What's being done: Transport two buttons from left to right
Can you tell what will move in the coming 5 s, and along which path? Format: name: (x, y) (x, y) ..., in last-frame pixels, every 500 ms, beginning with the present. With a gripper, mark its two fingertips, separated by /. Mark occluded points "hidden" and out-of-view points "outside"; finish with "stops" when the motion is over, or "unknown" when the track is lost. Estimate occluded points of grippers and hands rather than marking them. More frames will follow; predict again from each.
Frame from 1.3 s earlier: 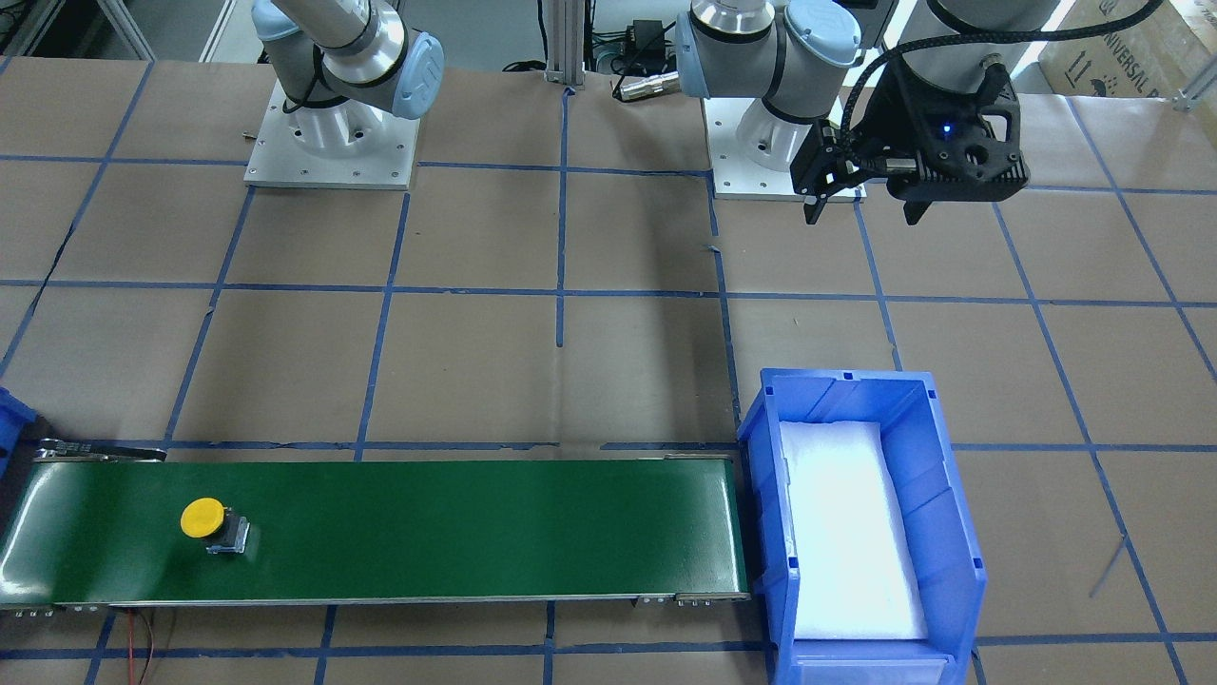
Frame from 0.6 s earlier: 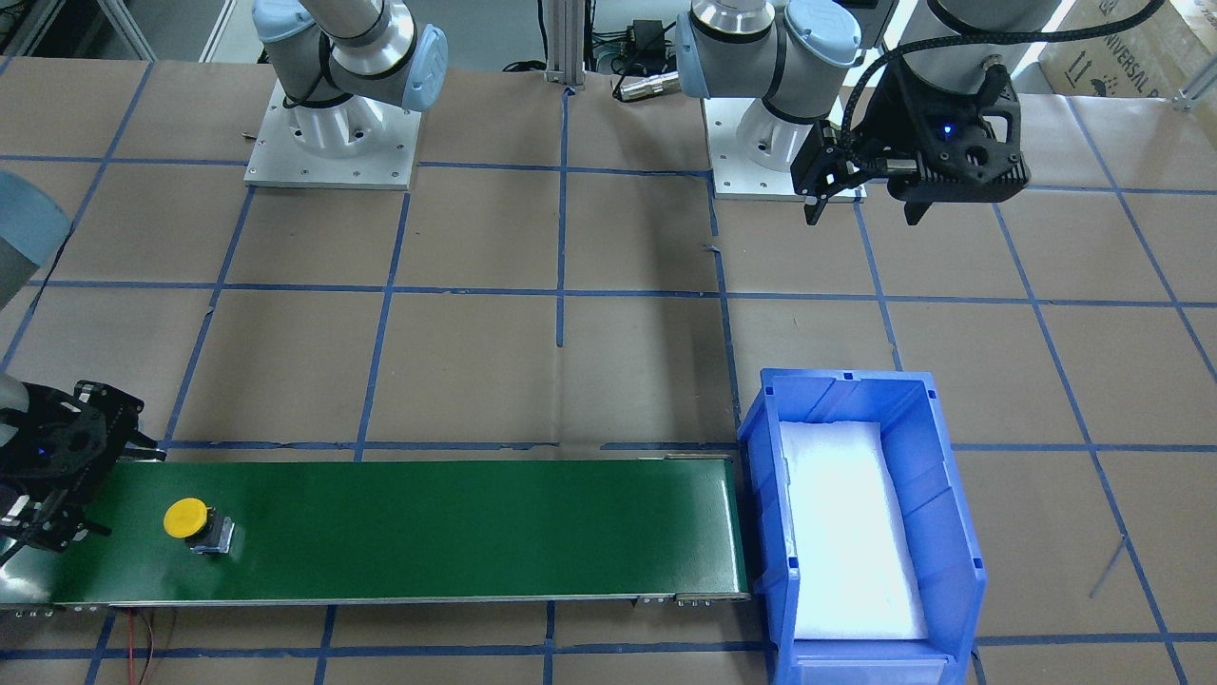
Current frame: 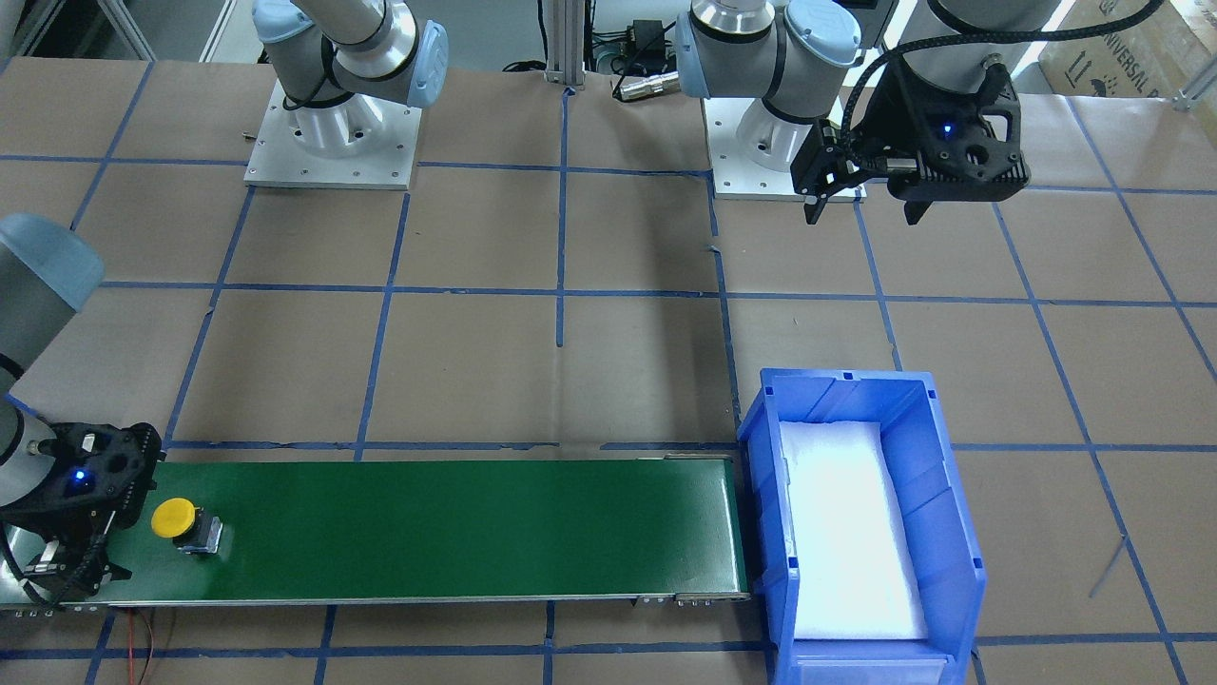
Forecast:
yellow push button: (186, 527) (177, 527) (168, 528) (159, 530) (151, 532) (144, 533) hidden hidden hidden hidden hidden
robot's right gripper: (150, 487)/(123, 568) (159, 484)/(140, 563) (159, 482)/(140, 562) (159, 483)/(139, 563) (159, 485)/(141, 564) (159, 491)/(142, 560) (123, 512)/(112, 550) outside outside outside outside

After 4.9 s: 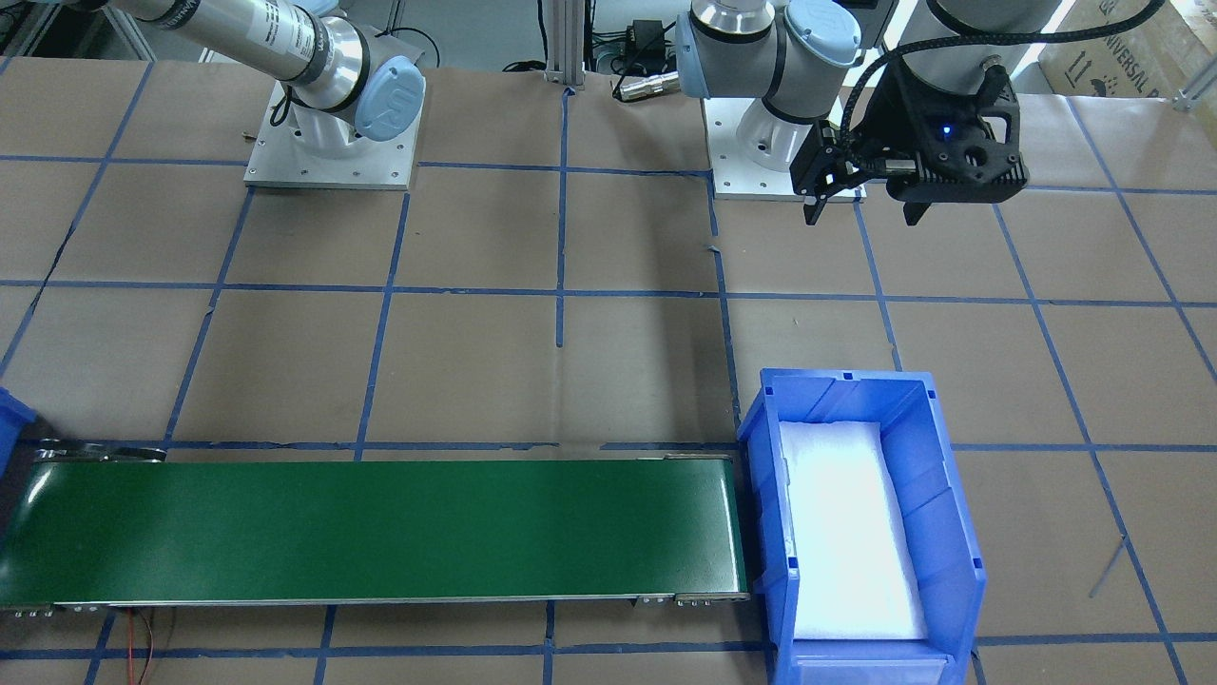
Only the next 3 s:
robot's right gripper: outside outside outside outside (145, 184)/(46, 247) (340, 188)/(244, 235) (375, 208)/(266, 231)

